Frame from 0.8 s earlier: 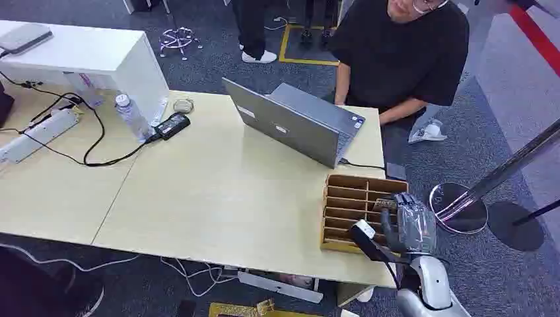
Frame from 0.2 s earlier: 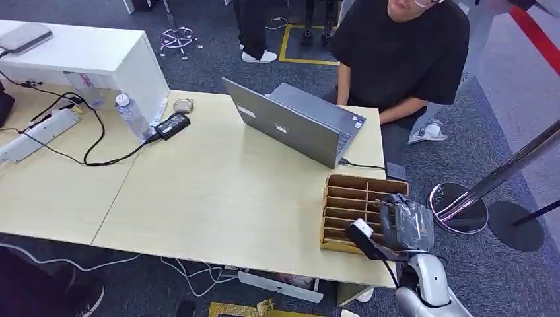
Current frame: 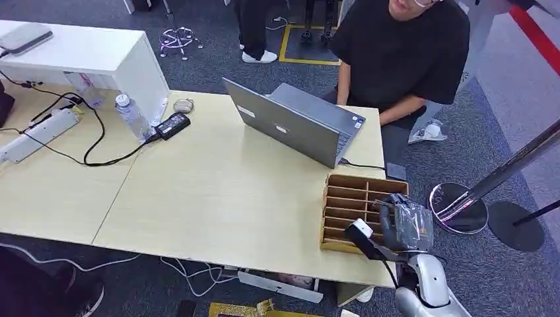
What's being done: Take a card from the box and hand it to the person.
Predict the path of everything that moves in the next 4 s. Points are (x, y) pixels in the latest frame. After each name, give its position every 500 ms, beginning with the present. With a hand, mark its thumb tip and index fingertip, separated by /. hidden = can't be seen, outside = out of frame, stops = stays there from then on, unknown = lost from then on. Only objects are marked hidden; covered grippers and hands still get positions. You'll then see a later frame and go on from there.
small gold patterned card: (386, 206) (390, 206) (395, 200) (399, 193) (408, 172) (413, 151) (412, 151) (416, 147) (424, 133)
five-fingered robot hand: (384, 207)/(388, 201) (391, 208)/(395, 201) (398, 202)/(402, 194) (403, 195)/(409, 187) (412, 175)/(419, 167) (417, 155)/(419, 145) (416, 155)/(418, 145) (413, 162)/(422, 141) (410, 168)/(431, 127)
human hand on the left: outside (352, 106)/(348, 112) (351, 107)/(348, 113) (352, 106)/(349, 113) (351, 106)/(348, 113) (352, 105)/(349, 112) outside outside (346, 90)/(342, 96)
human hand on the right: outside outside outside outside outside (368, 104)/(372, 115) (381, 129)/(387, 137) (399, 140)/(405, 149) (417, 127)/(419, 138)

